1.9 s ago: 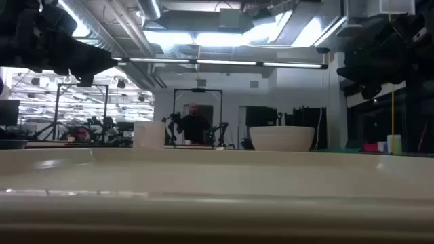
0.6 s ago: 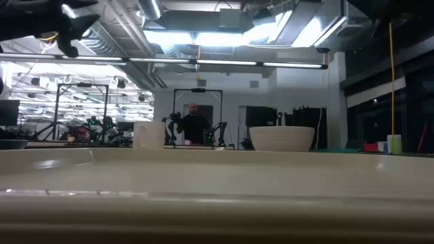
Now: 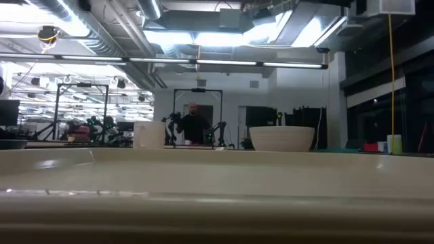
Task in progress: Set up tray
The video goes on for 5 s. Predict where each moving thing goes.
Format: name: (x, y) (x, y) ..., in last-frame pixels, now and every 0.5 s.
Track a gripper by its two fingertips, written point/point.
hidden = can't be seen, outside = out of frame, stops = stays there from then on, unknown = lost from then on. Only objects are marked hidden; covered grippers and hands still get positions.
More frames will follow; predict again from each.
white mug: (149, 136) (149, 136) (149, 136) (149, 136) (149, 136) (149, 136) (149, 136) (160, 112) (173, 81) (177, 38) (138, 60)
left gripper: outside (169, 28)/(161, 24) (168, 41)/(161, 36) (164, 62)/(158, 57) (158, 98)/(156, 95) (158, 116)/(157, 114) (159, 131)/(158, 128) (168, 106)/(166, 102) (179, 71)/(176, 67) (184, 21)/(179, 18) (144, 47)/(145, 44)

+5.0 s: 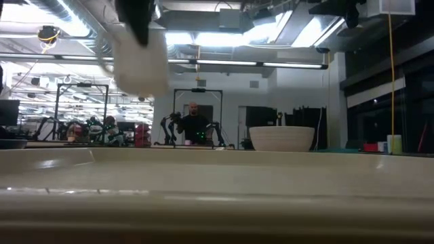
white mug: (138, 60) (149, 110) (135, 130) (139, 131) stops
dark blue plate: (7, 145) (7, 145) (7, 145) (7, 145) (7, 145) (7, 145) (7, 145) (7, 145) (7, 142) (9, 144) (7, 79)
left gripper: (144, 47)/(145, 44) (153, 99)/(155, 97) (139, 121)/(142, 119) (143, 118)/(147, 118) (142, 85)/(149, 87) outside outside outside outside outside outside

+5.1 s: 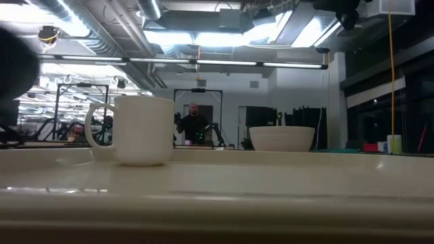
white mug: (139, 131) (139, 131) (162, 132) (181, 132) stops
dark blue plate: (7, 63) (71, 39) (87, 33) (100, 36) (104, 75) (102, 106) (98, 135) (95, 158) stops
left gripper: outside outside outside outside (17, 47)/(44, 54) (28, 63)/(57, 73) (42, 84)/(74, 96) (53, 100)/(87, 115) outside outside (239, 51)/(235, 45)
right gripper: (313, 7)/(314, 0) (313, 7)/(314, 0) (316, 14)/(318, 3) (320, 19)/(323, 5) (321, 17)/(324, 3) (321, 16)/(325, 2) (321, 15)/(326, 1) (321, 15)/(326, 1) (321, 14)/(327, 1) (321, 14)/(326, 1) (319, 18)/(322, 3)

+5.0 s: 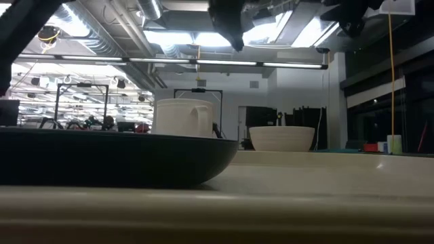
white ribbed bowl: (282, 140) (282, 140) (282, 140) (282, 140) (272, 137) (251, 85) (214, 22) (171, 16) (115, 42) (91, 68) (85, 82)
left gripper: (239, 51)/(235, 45) (262, 99)/(258, 94) (267, 134)/(262, 130) (269, 140)/(266, 136) (266, 138)/(264, 135) (252, 82)/(250, 79) (239, 24)/(235, 21) outside (81, 5)/(91, 9) (72, 39)/(83, 43) (71, 59)/(99, 65)
right gripper: (319, 18)/(322, 3) (330, 43)/(330, 32) (334, 47)/(333, 36) (336, 49)/(335, 37) (337, 49)/(336, 38) (337, 49)/(336, 37) (337, 47)/(337, 36) (337, 44)/(337, 33) (334, 40)/(335, 28) stops

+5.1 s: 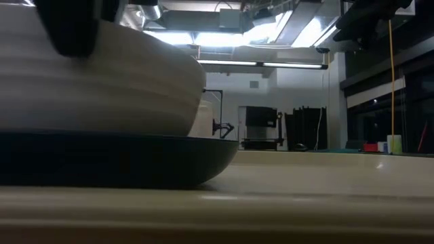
right gripper: (333, 39)/(335, 26) (328, 43)/(327, 31) (319, 50)/(314, 41) (322, 84)/(311, 77) (328, 120)/(310, 115) (336, 120)/(323, 118) (338, 123)/(323, 122) (352, 141)/(327, 139) (366, 142)/(339, 141) (379, 143)/(351, 142) (394, 145)/(364, 144)

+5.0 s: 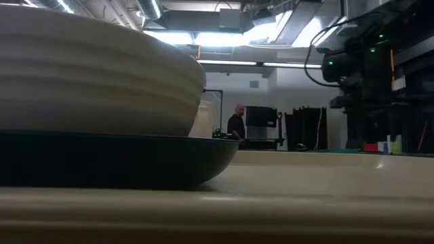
dark green napkin: (337, 151) (337, 151) (337, 151) (336, 151) (334, 151) (320, 146) (311, 127) (303, 103) (300, 81) (298, 58) (303, 77)
right gripper: (392, 144)/(363, 144) (404, 152)/(372, 150) (400, 157)/(367, 155) (383, 157)/(360, 155) (362, 156)/(355, 155) (328, 136)/(325, 134) (310, 96)/(307, 94) (302, 59)/(298, 57) outside outside outside

